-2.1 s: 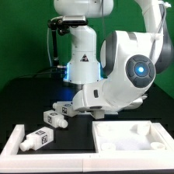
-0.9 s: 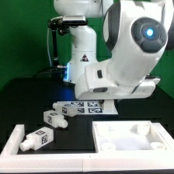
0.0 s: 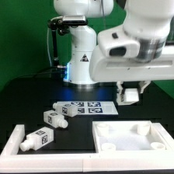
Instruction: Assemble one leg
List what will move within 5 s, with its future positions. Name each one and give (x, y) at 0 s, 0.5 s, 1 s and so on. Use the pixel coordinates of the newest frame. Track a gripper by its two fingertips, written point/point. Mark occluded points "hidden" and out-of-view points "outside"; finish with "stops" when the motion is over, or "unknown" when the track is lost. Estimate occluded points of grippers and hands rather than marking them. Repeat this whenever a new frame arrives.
white table leg with tags: (128, 97) (132, 100) (144, 104) (157, 108) (161, 112) (164, 114) (161, 120) (160, 125) (160, 129) (159, 129) (157, 129)
gripper: (123, 94)/(134, 93) (121, 91)/(133, 91) (149, 93)/(162, 93) (150, 96)/(163, 95) (155, 102)/(168, 101) (157, 100)/(170, 99) (155, 109)/(167, 108) (153, 114)/(166, 113) (153, 118)/(165, 117) (153, 118)/(165, 117) (150, 118)/(162, 118)

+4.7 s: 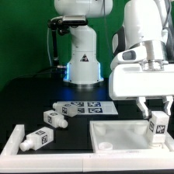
white square tabletop: (127, 138) (126, 139) (126, 139) (126, 139) (126, 139) (126, 139) (127, 139) (128, 139) (131, 138) stops
gripper: (151, 118)/(163, 117) (150, 118)/(162, 118) (143, 119)/(169, 118) (142, 119)/(169, 119) (144, 123)/(172, 121) (145, 125)/(172, 122) (151, 124)/(167, 123) (152, 124)/(165, 124) (152, 123)/(165, 125) (156, 122)/(163, 126) (151, 121)/(170, 127)

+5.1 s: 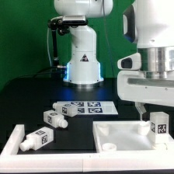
gripper: (149, 121)/(172, 126) (147, 124)/outside (151, 126)/(172, 125) (152, 126)/(166, 127) (156, 125)/(164, 130) (161, 126)/(167, 131) (150, 125)/outside (147, 126)/outside (153, 127)/(172, 128) (153, 127)/(166, 129) (157, 127)/(163, 132)

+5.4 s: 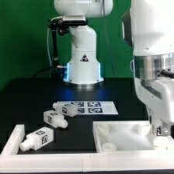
gripper: (156, 126)/(163, 133) (147, 127)/(172, 133) (147, 129)/outside (154, 129)/(168, 131) (154, 129)/(163, 133) (155, 128)/(159, 133) (151, 127)/(172, 136) (146, 129)/outside (153, 130)/(167, 132) (154, 129)/(164, 133) (160, 129)/(162, 134)

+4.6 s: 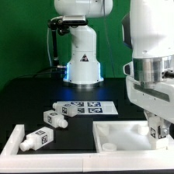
gripper: (155, 129)/(163, 133) (160, 129)/(163, 134) (147, 129)/(171, 135) (144, 130)/outside (152, 131)/(167, 132) (154, 130)/(165, 133) (159, 130)/(162, 135) (156, 129)/(166, 138) (147, 132)/(172, 138) (149, 132)/outside (155, 133)/(167, 135)

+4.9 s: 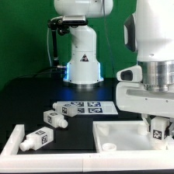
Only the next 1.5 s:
white table leg with tags: (159, 134) (156, 134) (163, 134) (161, 134)
white square tabletop: (130, 139) (128, 139) (130, 133) (130, 137)
gripper: (155, 132)/(168, 135) (155, 132)/(163, 136) (166, 132)/(166, 137) (165, 132)/(165, 137)

